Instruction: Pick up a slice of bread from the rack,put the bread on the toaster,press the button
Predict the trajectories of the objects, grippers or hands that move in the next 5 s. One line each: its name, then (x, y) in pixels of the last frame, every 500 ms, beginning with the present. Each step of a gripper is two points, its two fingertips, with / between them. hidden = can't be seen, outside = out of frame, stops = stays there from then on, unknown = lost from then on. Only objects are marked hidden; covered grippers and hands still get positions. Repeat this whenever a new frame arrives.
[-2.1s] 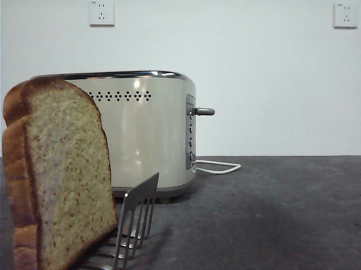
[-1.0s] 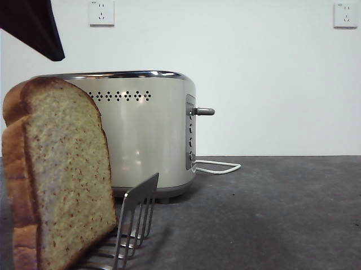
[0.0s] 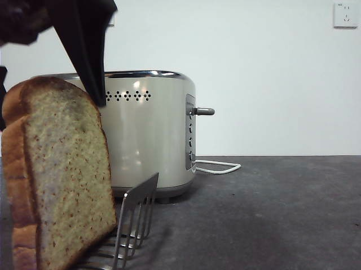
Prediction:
slice of bread: (58, 173) (57, 173) (57, 173) (57, 173) (82, 106) (104, 14) (87, 1) (87, 1) (96, 7) (100, 24) (101, 35)
left gripper: (102, 105)/(20, 141) (89, 106)/(24, 130) (73, 97)/(36, 106) (69, 113)/(49, 114) (87, 51)/(71, 54) outside outside outside outside outside (91, 10)/(95, 10)

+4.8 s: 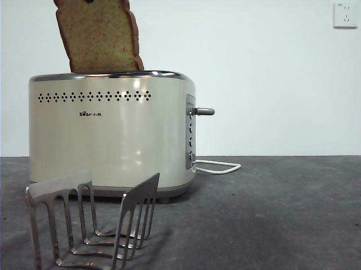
slice of bread: (99, 28) (102, 45) (104, 69) (101, 83) (105, 89) (106, 89) (106, 89) (106, 91) (107, 99) (107, 109) hidden
gray toaster lever: (204, 111) (204, 111) (204, 111) (204, 112) (204, 113) (204, 113) (204, 113) (204, 114) (205, 123) (205, 138) (205, 147)
left gripper: (89, 2)/(93, 2) (93, 20)/(97, 20) (101, 45)/(105, 44) (106, 54)/(115, 55) outside outside outside outside outside outside outside
right gripper: outside outside outside outside outside (297, 14)/(299, 17) (245, 57)/(247, 59) (210, 96)/(212, 98) (207, 117)/(208, 119) (206, 131)/(208, 134) (205, 141)/(206, 143)

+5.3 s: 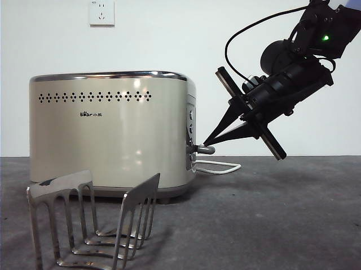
gray toaster lever: (205, 150) (204, 147) (204, 113) stops
right gripper: (204, 143)/(205, 146) (205, 140)/(207, 142) (213, 57)/(214, 60) outside outside outside outside outside outside outside outside

